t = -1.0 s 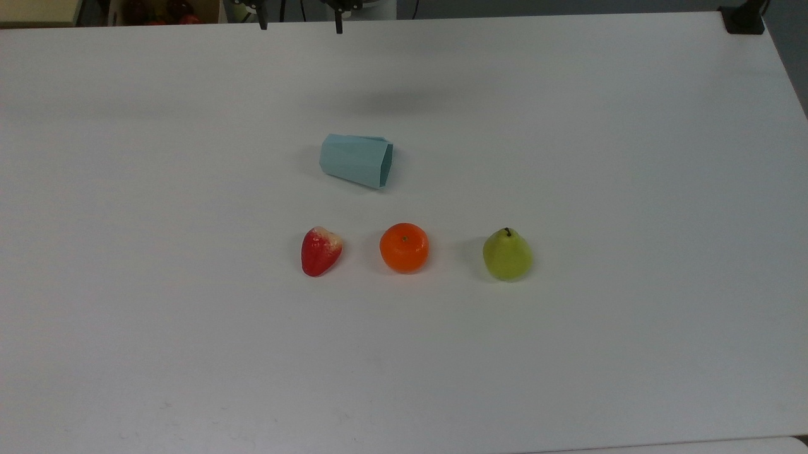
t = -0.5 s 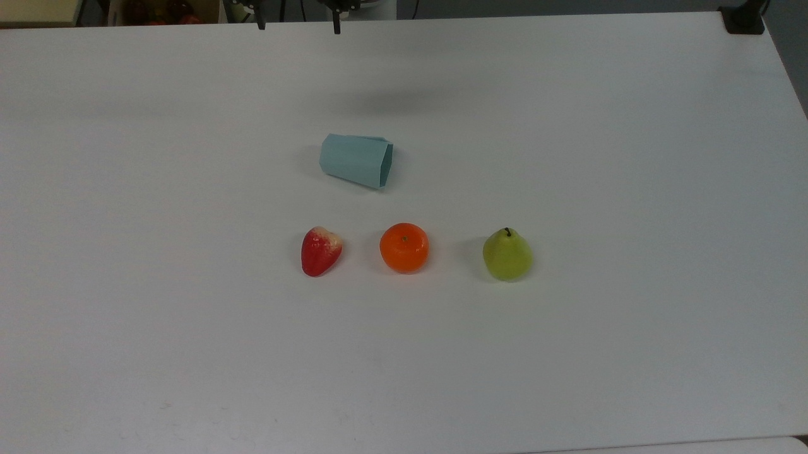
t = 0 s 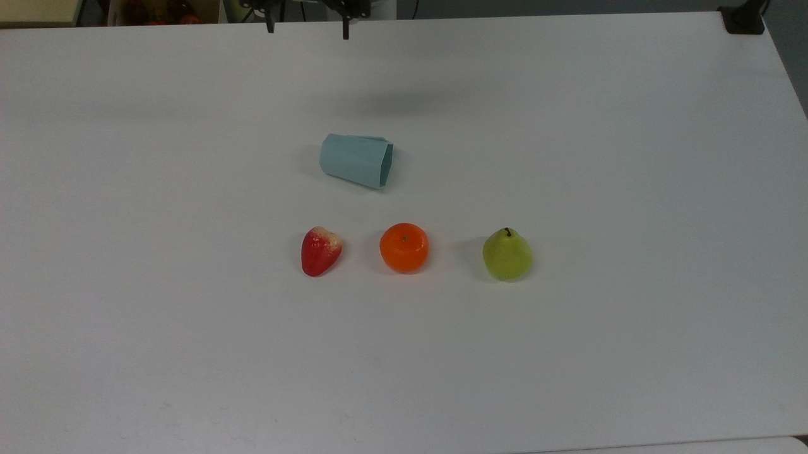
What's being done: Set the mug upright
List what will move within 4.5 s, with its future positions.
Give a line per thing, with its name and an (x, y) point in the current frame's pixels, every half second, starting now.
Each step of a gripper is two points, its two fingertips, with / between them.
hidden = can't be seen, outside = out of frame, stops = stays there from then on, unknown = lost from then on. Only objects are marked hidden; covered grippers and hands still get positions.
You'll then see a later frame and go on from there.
light blue mug: (357, 160) (357, 160) (357, 160) (357, 160) (354, 156) (349, 148) (357, 132) (406, 138) (435, 155) (436, 165)
black two-finger gripper: (270, 32)/(346, 39) (350, 78)/(408, 101) (357, 117)/(404, 144) (351, 135)/(392, 158) (341, 136)/(376, 153) (333, 129)/(363, 142) (339, 120)/(366, 128) (387, 132)/(412, 134) (418, 155)/(440, 151) (420, 166)/(442, 163)

